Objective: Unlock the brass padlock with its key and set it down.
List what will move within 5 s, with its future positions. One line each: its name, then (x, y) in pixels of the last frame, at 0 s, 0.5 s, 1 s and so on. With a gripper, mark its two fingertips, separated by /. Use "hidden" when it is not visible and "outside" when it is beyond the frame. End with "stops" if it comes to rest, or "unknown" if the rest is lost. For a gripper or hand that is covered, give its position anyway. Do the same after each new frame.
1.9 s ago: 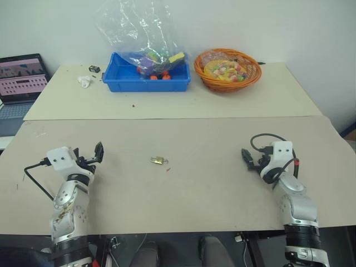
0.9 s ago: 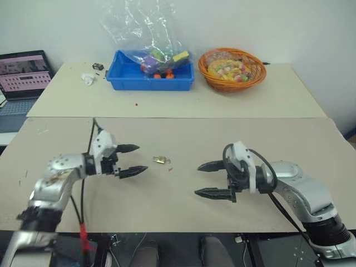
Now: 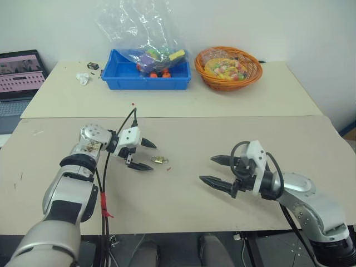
brass padlock: (157, 160) (159, 159) (162, 158) (164, 155) (172, 141) (166, 140) (170, 145) (171, 146) (170, 145) (167, 145) (164, 145)
small silver key: (165, 161) (167, 160) (170, 160) (171, 156) (180, 140) (176, 141) (180, 146) (181, 146) (179, 146) (176, 147) (173, 147)
left gripper: (157, 148)/(154, 169) (155, 149)/(154, 169) (162, 149)/(161, 167) (163, 152)/(163, 159) (172, 137)/(172, 145) (166, 135)/(166, 145) (170, 140)/(170, 149) (171, 140)/(170, 150) (170, 139)/(169, 149) (168, 139)/(167, 149) (165, 140)/(164, 150)
right gripper: (199, 177)/(210, 159) (200, 174)/(211, 156) (202, 171)/(215, 154) (203, 170)/(216, 153) (200, 167)/(214, 151) (187, 141)/(204, 129) (175, 156)/(187, 144) (176, 151)/(183, 145) (177, 147)/(179, 145) (175, 146)/(177, 146) (173, 146)/(174, 147)

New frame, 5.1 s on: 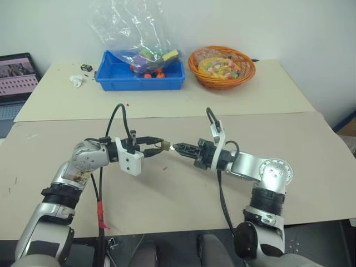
brass padlock: (163, 145) (164, 145) (166, 144) (168, 144) (168, 143) (168, 143) (168, 143) (168, 143) (168, 142) (166, 144) (171, 142)
left gripper: (164, 140)/(163, 150) (165, 140)/(164, 149) (167, 139)/(166, 148) (169, 138)/(168, 147) (169, 138)/(168, 147) (169, 137)/(168, 147) (170, 137)/(169, 146) (170, 137)/(169, 146) (170, 132)/(170, 148) (169, 132)/(170, 157) (166, 151)/(168, 170)
right gripper: (172, 146)/(174, 147) (169, 145)/(172, 147) (166, 146)/(170, 147) (163, 146)/(167, 147) (160, 145)/(166, 147) (161, 142)/(166, 145) (166, 142)/(167, 145) (166, 142)/(168, 144) (166, 142)/(167, 144) (165, 144)/(166, 147) (170, 143)/(171, 145)

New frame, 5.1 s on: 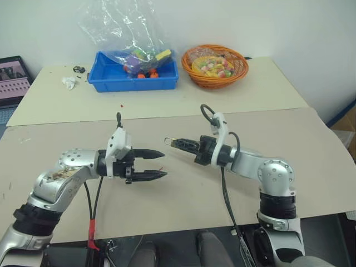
brass padlock: (172, 142) (183, 138) (178, 156) (169, 152) (169, 151) (169, 151) (170, 152) (175, 157) (186, 168) (182, 166) (184, 169)
left gripper: (165, 155)/(167, 173) (164, 151)/(164, 152) (166, 152)/(167, 153) (168, 151)/(168, 152) (167, 150)/(167, 151) (167, 149)/(167, 150) (167, 148)/(167, 149) (169, 152)/(169, 153) (165, 169)/(165, 170) (161, 175)/(161, 177) (162, 174)/(162, 176)
right gripper: (171, 142)/(172, 145) (183, 139)/(182, 141) (180, 156)/(179, 159) (171, 152)/(171, 155) (169, 151)/(170, 153) (169, 151)/(169, 154) (170, 153)/(170, 155) (175, 158)/(175, 161) (186, 168)/(187, 170) (182, 165)/(183, 167) (183, 162)/(185, 163)

